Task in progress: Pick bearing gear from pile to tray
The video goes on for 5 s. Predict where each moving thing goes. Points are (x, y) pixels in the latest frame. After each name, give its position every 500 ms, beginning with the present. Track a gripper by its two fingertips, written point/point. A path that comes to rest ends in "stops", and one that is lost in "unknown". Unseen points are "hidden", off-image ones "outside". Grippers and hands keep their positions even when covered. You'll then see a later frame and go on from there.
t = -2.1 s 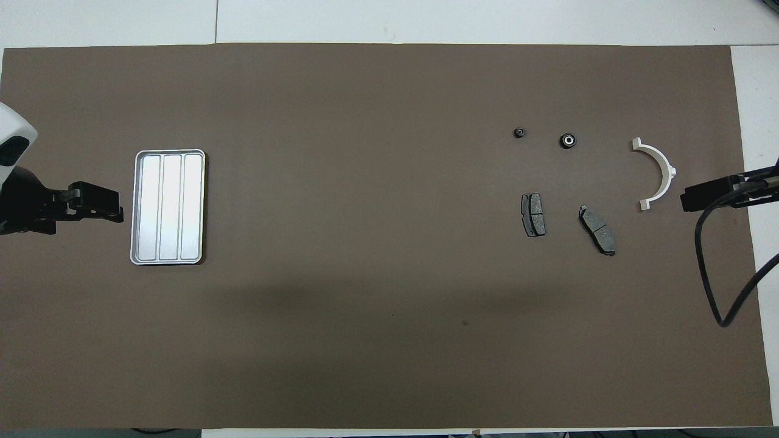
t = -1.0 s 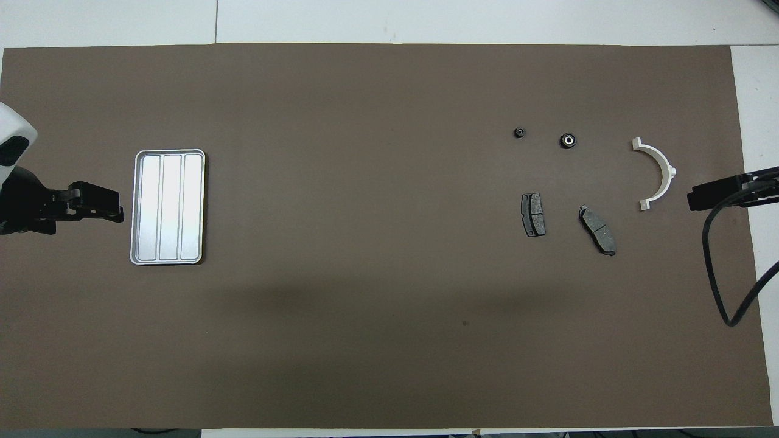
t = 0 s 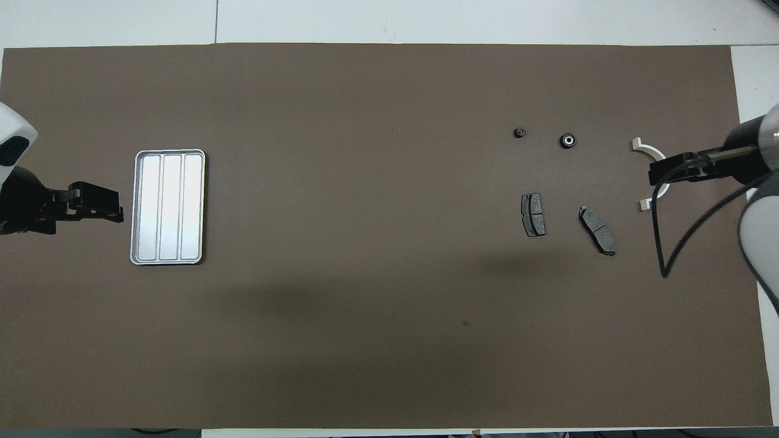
robot's right gripper: (716, 170)/(652, 177) (599, 156)/(549, 156) (552, 149)/(508, 143) (540, 143)/(500, 135) (547, 135)/(510, 125) (537, 143)/(501, 134) (533, 141)/(504, 134) (529, 134)/(510, 129) (526, 132)/(516, 130) (528, 137)/(518, 135) (545, 141)/(532, 139)

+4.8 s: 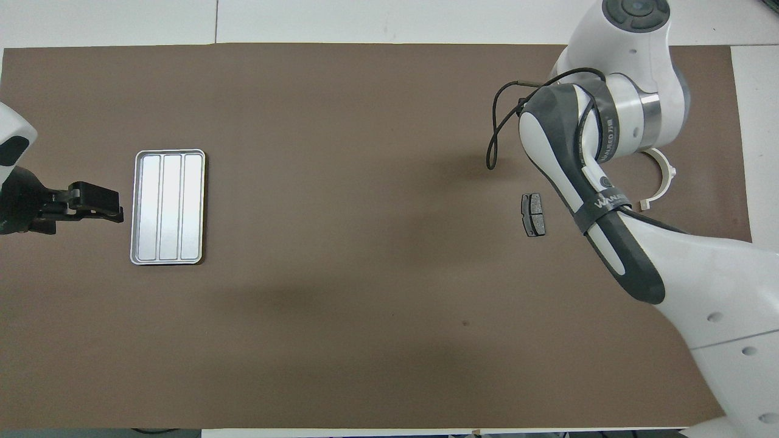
robot's left gripper: (116, 214)/(52, 226) (116, 214)/(52, 226) (116, 214)/(52, 226) (116, 214)/(52, 226) (116, 214)/(52, 226) (116, 214)/(52, 226) (116, 212)/(52, 224) (113, 210)/(49, 222) (198, 188)/(142, 201) (348, 160)/(304, 178) (366, 172)/(327, 189)
robot's right gripper: (547, 135)/(535, 133) (500, 153)/(486, 150) (383, 192)/(370, 186) (358, 199)/(347, 193) (355, 196)/(345, 191) (361, 199)/(352, 194) (362, 200)/(351, 194) (385, 200)/(349, 181) (496, 136)/(447, 125) (593, 117)/(543, 114) (614, 129)/(568, 127)

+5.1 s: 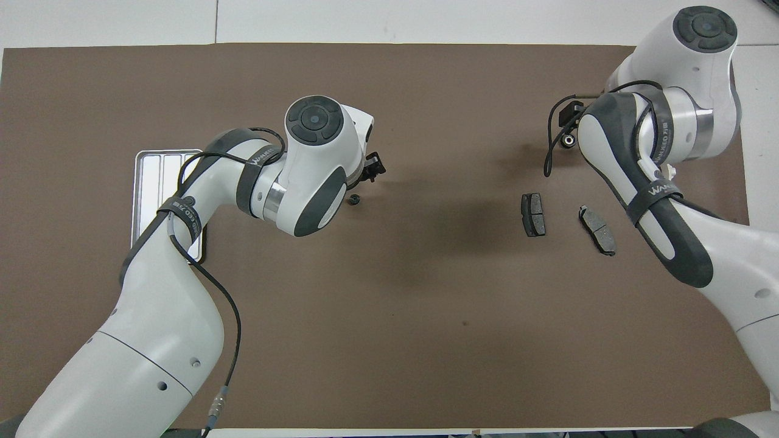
small black bearing gear: (355, 200) (355, 200) (355, 200) (351, 199) (270, 190) (171, 209) (163, 224) (168, 230) stops
robot's left gripper: (368, 176)/(329, 193) (371, 184)/(333, 201) (367, 186)/(336, 200) (358, 194)/(348, 198) (279, 185)/(267, 189) (165, 206)/(153, 207) (164, 220)/(154, 221) (169, 226)/(158, 227) (176, 227)/(158, 229) (175, 199)/(131, 206) (191, 192)/(146, 200)
robot's right gripper: (613, 132)/(567, 130) (605, 138)/(562, 134) (595, 143)/(553, 139) (587, 144)/(551, 141) (580, 142)/(561, 140) (579, 142)/(564, 140) (575, 137)/(558, 137) (479, 161)/(459, 158) (381, 208)/(363, 200) (349, 216)/(334, 209) (351, 209)/(337, 203)

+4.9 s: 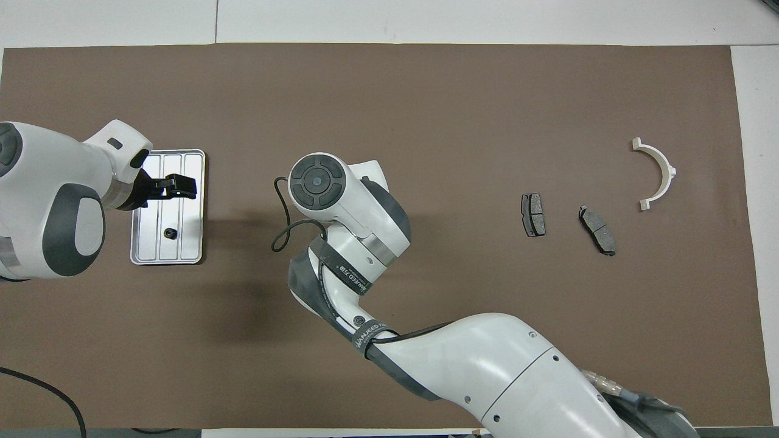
larger black bearing gear with silver centre: hidden hidden hidden (344, 208) (344, 208) hidden hidden hidden hidden (225, 183) (173, 181)
robot's left gripper: (189, 192)/(145, 200) (191, 192)/(147, 200) (216, 192)/(171, 202) (312, 190)/(269, 204) (354, 188)/(315, 203) (361, 201)/(325, 215) (357, 201)/(331, 212) (356, 202)/(332, 212) (351, 203)/(336, 210) (298, 189)/(283, 195) (171, 177)/(155, 181)
robot's right gripper: (350, 210)/(336, 203) (354, 211)/(337, 203) (394, 190)/(357, 169) (463, 153)/(418, 140) (571, 119)/(519, 127) (677, 150)/(618, 168) (728, 189)/(659, 196) (734, 202)/(664, 200) stops

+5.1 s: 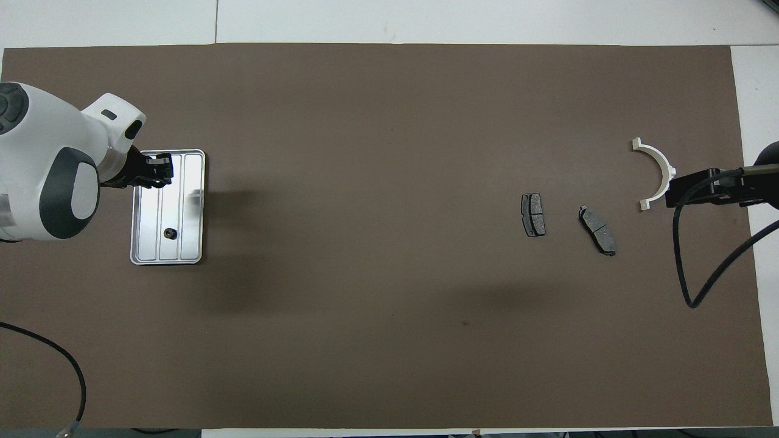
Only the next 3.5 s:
larger black bearing gear with silver centre: (158, 180) (169, 188) stops
robot's left gripper: (165, 177)/(149, 181) (173, 185)/(158, 188) (181, 188)/(155, 193) (126, 181)/(73, 193) (110, 190)/(53, 205) (105, 194)/(45, 209) (101, 193)/(40, 208) (93, 198)/(29, 213)

